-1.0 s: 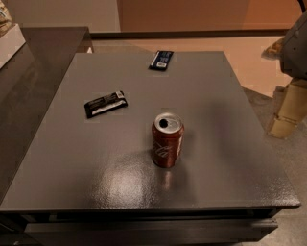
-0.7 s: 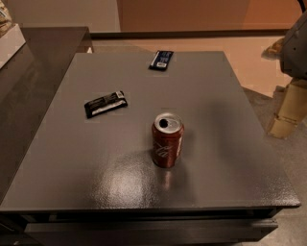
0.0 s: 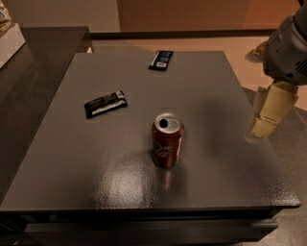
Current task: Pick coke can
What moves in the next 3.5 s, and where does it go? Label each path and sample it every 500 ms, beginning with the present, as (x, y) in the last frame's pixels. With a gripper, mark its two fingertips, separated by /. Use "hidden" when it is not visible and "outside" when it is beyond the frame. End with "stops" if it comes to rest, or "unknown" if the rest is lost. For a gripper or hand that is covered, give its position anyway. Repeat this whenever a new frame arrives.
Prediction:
red coke can: (167, 140) (167, 140) (167, 140) (167, 140) (167, 140) (168, 141) (171, 131) (173, 120)
robot gripper: (249, 140)/(246, 58) (220, 147)/(215, 70) (200, 157)/(194, 82) (186, 168)/(177, 92) (172, 163)/(164, 105) (162, 151)/(157, 115) (164, 138)/(161, 104) (166, 128)/(164, 92)

